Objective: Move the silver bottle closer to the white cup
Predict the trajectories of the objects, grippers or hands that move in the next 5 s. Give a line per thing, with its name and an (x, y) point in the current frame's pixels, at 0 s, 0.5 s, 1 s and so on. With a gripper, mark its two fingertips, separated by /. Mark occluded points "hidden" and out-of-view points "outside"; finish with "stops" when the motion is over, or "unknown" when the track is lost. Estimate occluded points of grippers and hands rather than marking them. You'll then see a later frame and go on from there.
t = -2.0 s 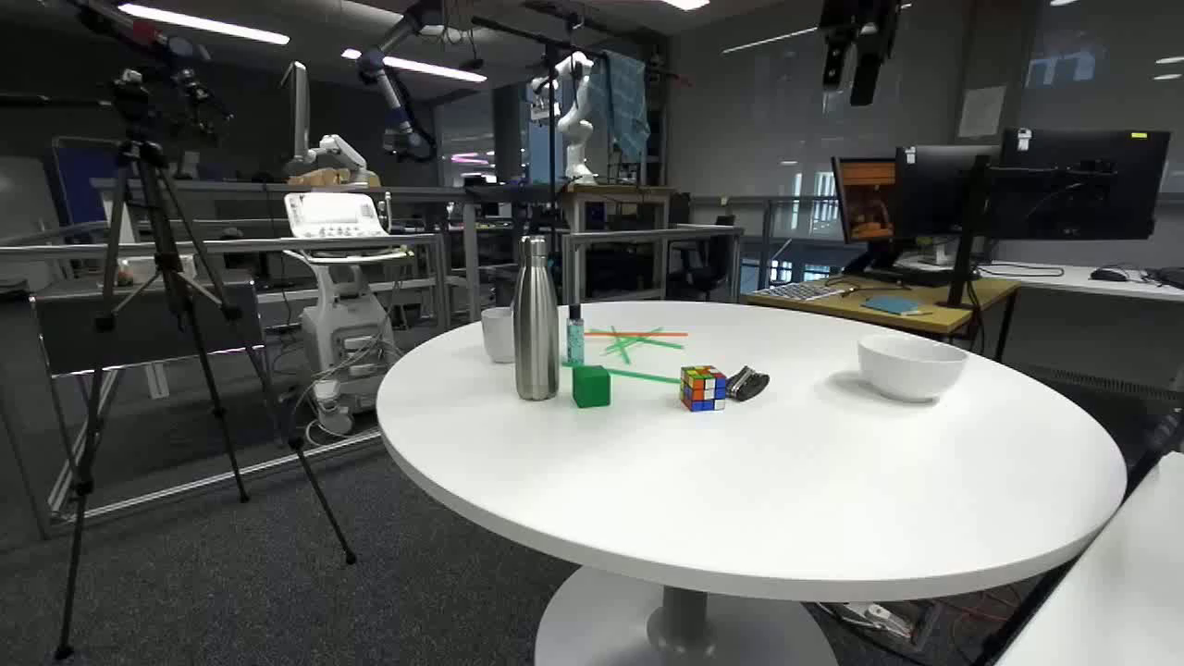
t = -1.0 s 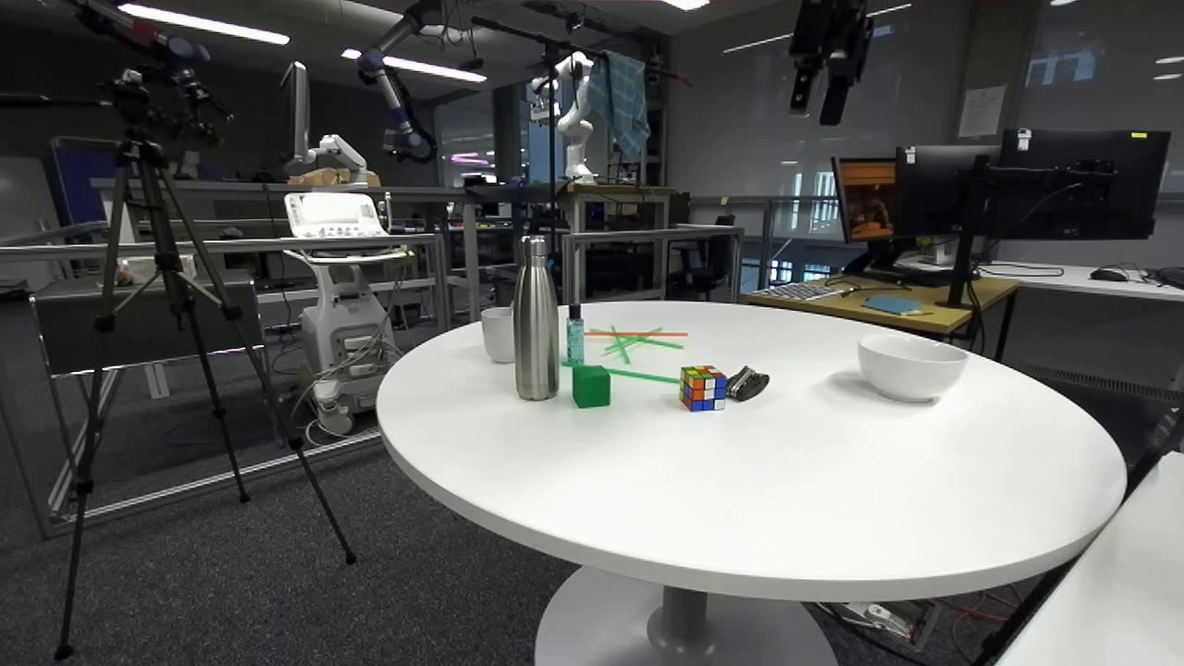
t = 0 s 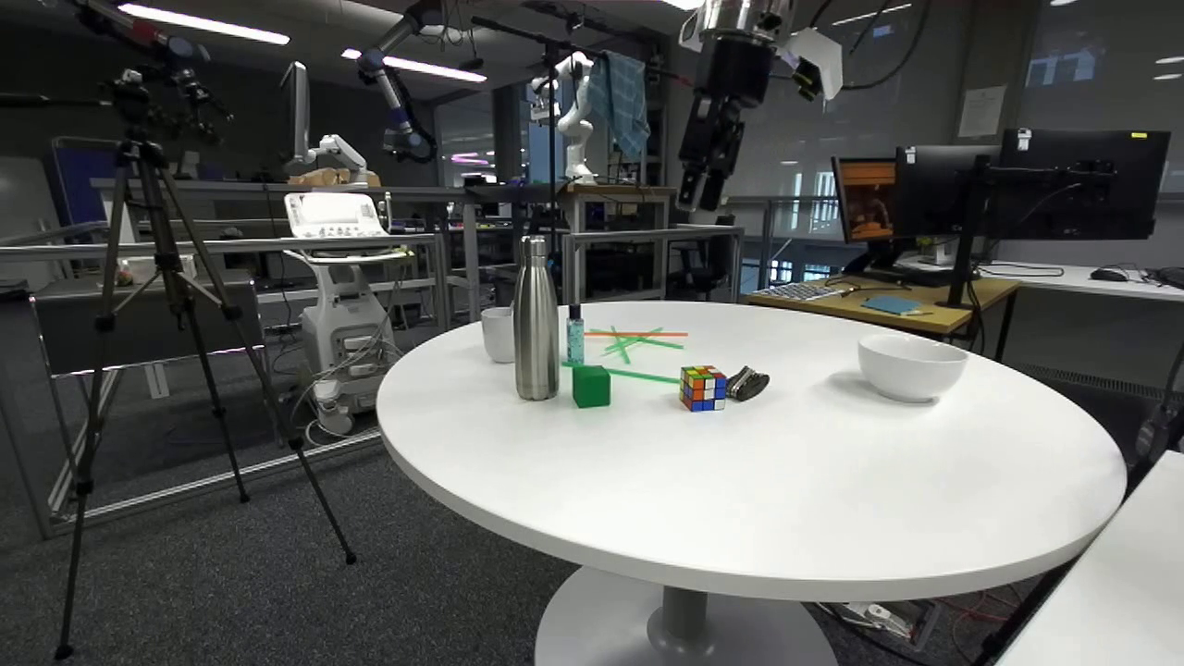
gripper: (705, 211)/(685, 211) (652, 218)/(632, 217) (632, 228)/(607, 234) (610, 233)/(579, 238) (586, 230)/(553, 230) (586, 230)/(554, 231) (586, 230)/(554, 231) (578, 235)/(545, 236) (571, 252)/(537, 255) (563, 251)/(528, 253) (557, 251)/(522, 252)

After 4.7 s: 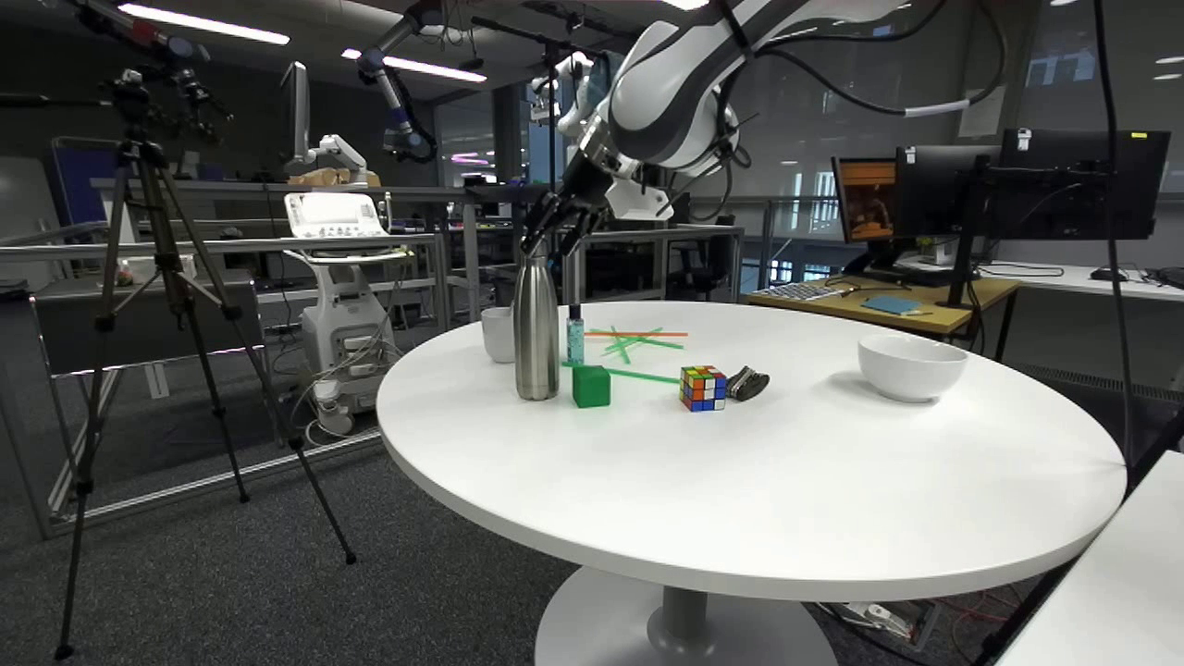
silver metal bottle: (536, 324) (536, 324) (536, 324) (536, 324) (533, 325) (540, 327) (540, 327) (542, 324) (540, 305) (542, 281) (559, 278)
gripper: (560, 252)/(525, 254) (555, 251)/(520, 251) (550, 254)/(515, 253) (541, 260)/(506, 258) (528, 266)/(511, 265) (521, 268)/(514, 268) (521, 268)/(514, 268) (524, 264)/(517, 264) (522, 248)/(515, 248) (529, 223)/(522, 222) (547, 221)/(540, 221)

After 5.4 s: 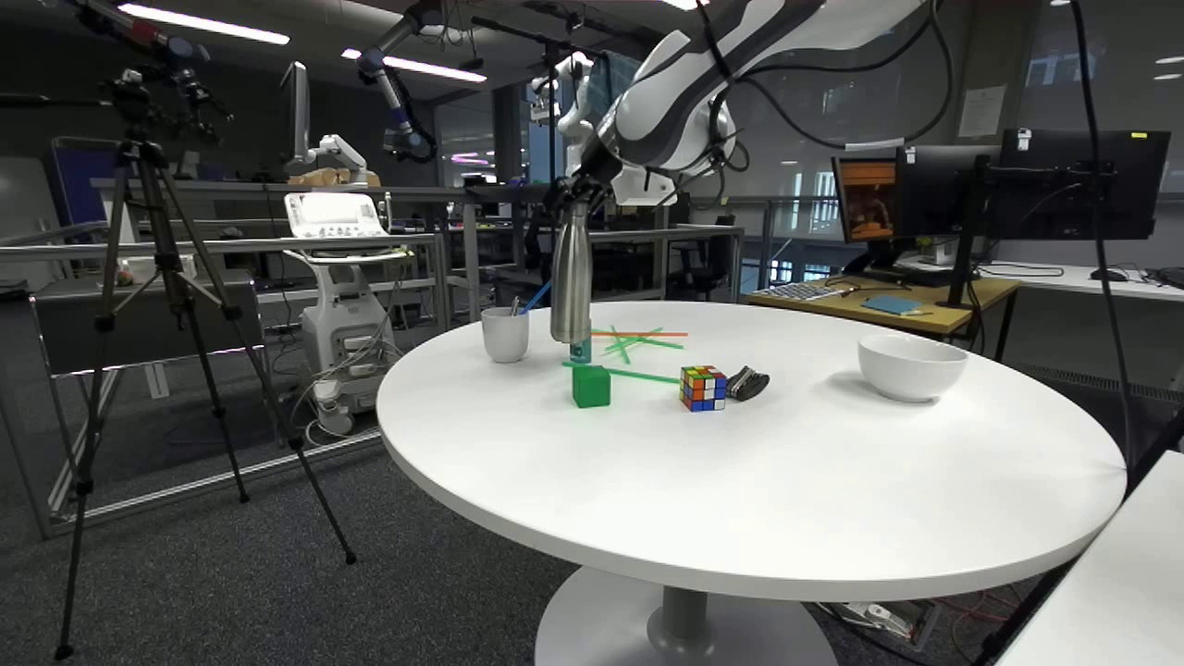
silver metal bottle: (574, 278) (575, 279) (570, 279) (567, 281) (565, 283) (562, 286) (561, 294) (561, 301) (561, 305) stops
gripper: (559, 223)/(552, 223) (563, 224)/(555, 224) (557, 224)/(549, 224) (554, 225)/(547, 225) (550, 227)/(543, 227) (549, 231)/(542, 231) (548, 241)/(541, 241) (547, 245)/(540, 245) (546, 251)/(538, 252) (547, 254)/(536, 254) (559, 245)/(528, 246)

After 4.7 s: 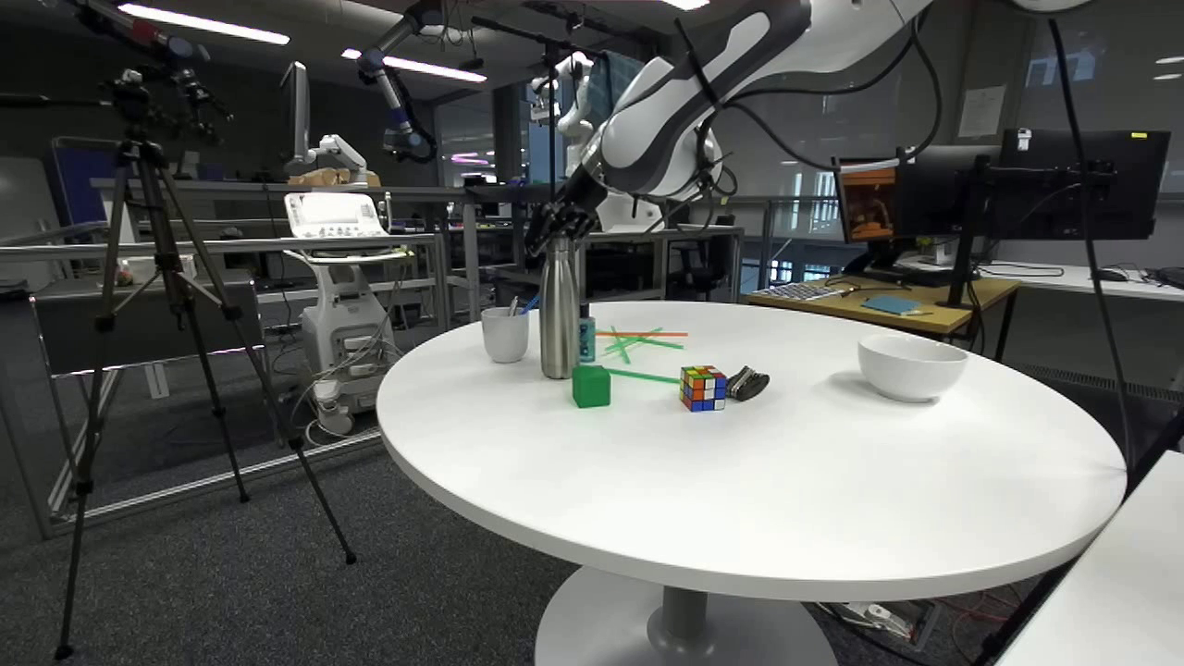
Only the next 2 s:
gripper: (553, 251)/(532, 252) (561, 242)/(526, 243) (559, 233)/(524, 233) (559, 206)/(523, 206) (561, 187)/(525, 187)

